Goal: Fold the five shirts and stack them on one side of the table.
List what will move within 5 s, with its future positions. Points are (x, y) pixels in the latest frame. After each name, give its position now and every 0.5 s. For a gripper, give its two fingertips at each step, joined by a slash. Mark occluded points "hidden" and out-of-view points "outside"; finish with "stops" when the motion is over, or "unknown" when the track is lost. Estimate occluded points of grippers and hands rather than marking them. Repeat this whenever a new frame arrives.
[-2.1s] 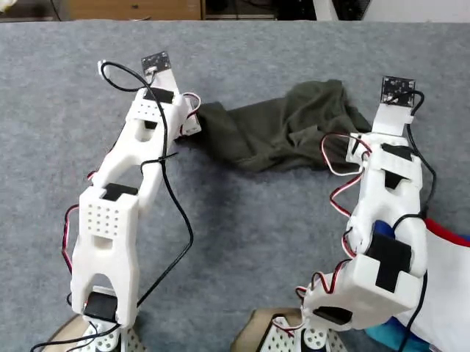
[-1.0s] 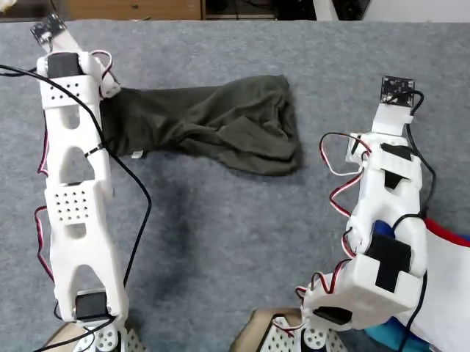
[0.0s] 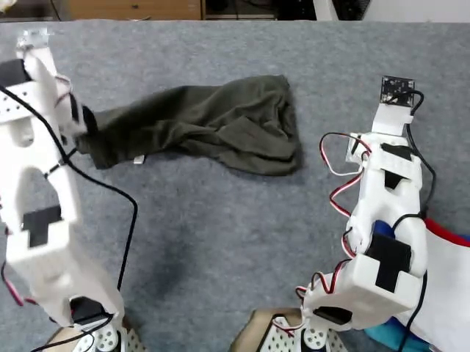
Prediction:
left gripper: (95, 133)/(73, 143) (20, 134)/(3, 155) (54, 130)/(42, 144) (89, 126)/(81, 133) (98, 115)/(92, 119) (99, 110)/(85, 119) (103, 116)/(87, 130) (102, 117)/(92, 134) (103, 121)/(97, 132) (94, 114)/(90, 120) (85, 103)/(81, 108)

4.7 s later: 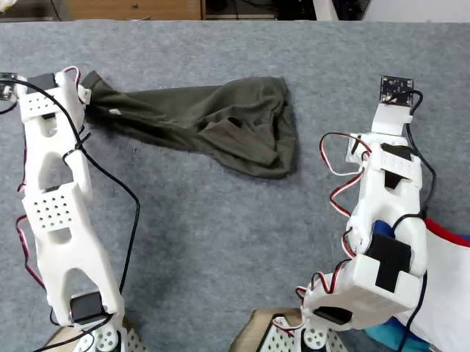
dark olive green T-shirt: (206, 122) (204, 123) (203, 123) (186, 127) (155, 136) (159, 141) (159, 141) (159, 141) (158, 142) (156, 142) (154, 144)
left gripper: (87, 107)/(84, 112) (83, 100)/(79, 105) (79, 94)/(75, 99) (52, 102)/(48, 108) (4, 135)/(2, 141) (10, 161)/(5, 167) stops
right gripper: (363, 159)/(371, 160) (362, 159)/(370, 160) (361, 159)/(369, 159) (327, 153)/(337, 151) (246, 152)/(258, 141) (186, 189)/(194, 167) (189, 201)/(196, 180) (176, 206)/(183, 184) (160, 212)/(164, 189) (150, 213)/(148, 180) (148, 224)/(136, 177)

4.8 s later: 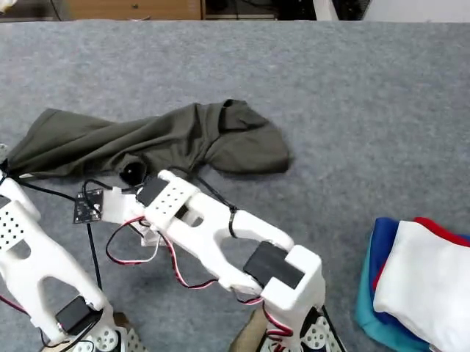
dark olive green T-shirt: (154, 144) (154, 144) (154, 144) (154, 145) (154, 145) (154, 142) (145, 148) (141, 161) (136, 162) (139, 164) (148, 165)
left gripper: (8, 162)/(4, 168) (8, 162)/(4, 168) (8, 162)/(4, 168) (8, 162)/(4, 168) (8, 162)/(4, 168) (8, 161)/(4, 166) (4, 103)/(1, 109) (21, 111)/(15, 117) (11, 136)/(6, 141) (14, 148)/(9, 153) (27, 152)/(21, 157)
right gripper: (147, 225)/(134, 176) (148, 223)/(137, 178) (150, 220)/(140, 182) (149, 214)/(144, 191) (149, 209)/(147, 200) (176, 163)/(181, 153) (285, 132)/(294, 99) (250, 175)/(266, 139) (167, 198)/(176, 166) (149, 201)/(154, 177) (175, 190)/(178, 177)

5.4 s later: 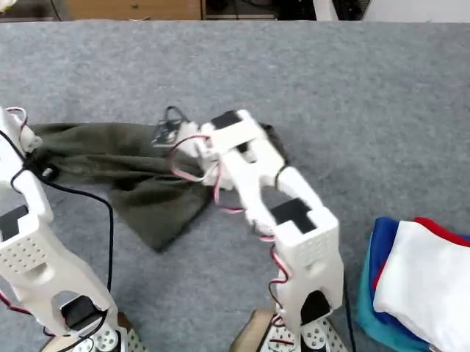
dark olive green T-shirt: (160, 167) (170, 167) (175, 165) (175, 165) (175, 165) (175, 165) (177, 153) (179, 138) (217, 130) (237, 185) (220, 183)
left gripper: (42, 155)/(36, 161) (58, 161)/(52, 166) (57, 161)/(51, 166) (58, 161)/(52, 166) (58, 161)/(52, 166) (58, 161)/(52, 166) (60, 145)/(54, 150) (63, 124)/(56, 129) (51, 107)/(45, 112) (14, 138)/(9, 144) (24, 118)/(18, 124)
right gripper: (206, 178)/(209, 172) (233, 163)/(236, 156) (248, 172)/(253, 147) (215, 229)/(210, 199) (201, 240)/(195, 215) (193, 239)/(188, 223) (213, 188)/(213, 176) (240, 124)/(246, 116) (365, 74)/(380, 63) (455, 124)/(458, 119) (402, 105)/(406, 100)

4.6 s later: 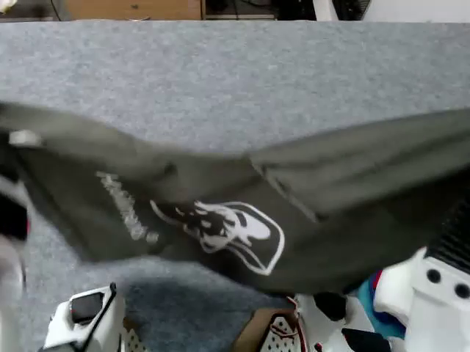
dark olive green T-shirt: (239, 199) (215, 179) (194, 161) (189, 155) (191, 173) (198, 190) (199, 193) (199, 195) stops
left gripper: (5, 147)/(1, 153) (28, 111)/(23, 116) (49, 81)/(43, 86) (61, 73)/(55, 78) (76, 102)/(69, 105) (95, 153)/(88, 156) (103, 188)/(97, 191) (105, 212)/(98, 214) (102, 222)/(95, 224) (97, 225)/(91, 227) (97, 237)/(90, 239)
right gripper: (469, 139)/(469, 136) (386, 97)/(390, 92) (315, 60)/(322, 54) (298, 47)/(305, 42) (287, 80)/(293, 75) (283, 168)/(289, 162) (288, 223)/(293, 217) (297, 246)/(302, 239) (301, 259)/(304, 251) stops

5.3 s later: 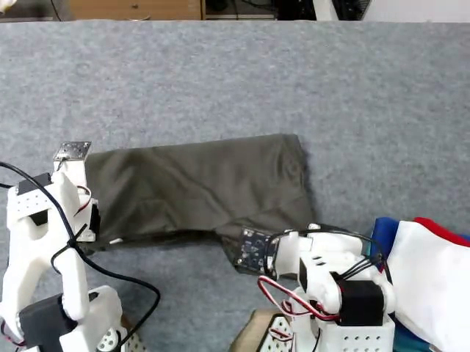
left gripper: (94, 241)/(87, 243) (93, 238)/(83, 240) (94, 211)/(82, 216) (94, 182)/(80, 190) (98, 175)/(86, 182) (95, 179)/(87, 184) (98, 167)/(87, 172) (112, 152)/(95, 158) (102, 182)/(86, 190) (89, 222)/(74, 231) (89, 223)/(73, 232)
right gripper: (299, 263)/(303, 253) (298, 267)/(308, 205) (298, 240)/(306, 185) (299, 210)/(304, 168) (283, 177)/(294, 151) (277, 158)/(289, 146) (286, 156)/(298, 145) (287, 167)/(306, 147) (277, 217)/(289, 184) (272, 231)/(281, 196) (271, 243)/(278, 205)

